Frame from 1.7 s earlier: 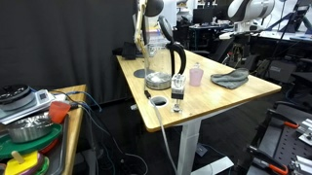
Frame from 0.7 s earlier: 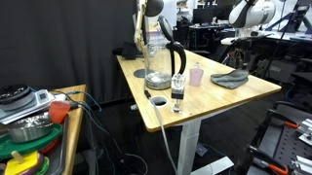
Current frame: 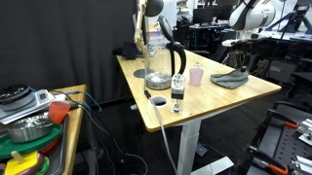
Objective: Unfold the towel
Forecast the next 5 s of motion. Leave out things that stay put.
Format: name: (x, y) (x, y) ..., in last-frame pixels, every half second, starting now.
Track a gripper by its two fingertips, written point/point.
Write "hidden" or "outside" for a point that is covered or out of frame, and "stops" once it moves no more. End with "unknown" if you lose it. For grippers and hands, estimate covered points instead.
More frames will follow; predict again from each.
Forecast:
gripper: (243, 72)/(238, 70) (241, 72)/(239, 71) (239, 71)/(239, 71) (237, 70)/(237, 69) (237, 67)/(237, 67) (240, 66)/(239, 66) (247, 71)/(247, 71) (248, 71)/(244, 70) (249, 69)/(242, 68) (252, 70)/(245, 69) (253, 73)/(248, 72)

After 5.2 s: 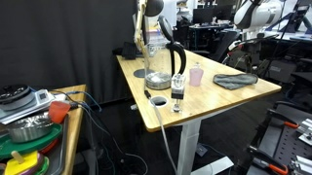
gray towel: (235, 81) (235, 81) (235, 81) (235, 81) (235, 81) (235, 81) (235, 81) (234, 79) (230, 76) (226, 74) (226, 75)
gripper: (254, 74)/(249, 73) (256, 76)/(251, 75) (256, 76)/(252, 75) (253, 77)/(252, 76) (253, 77)/(251, 76) (252, 76)/(252, 76) (251, 75)/(251, 75) (245, 66)/(245, 66) (233, 61)/(233, 61) (225, 56)/(225, 56) (227, 66)/(226, 64)

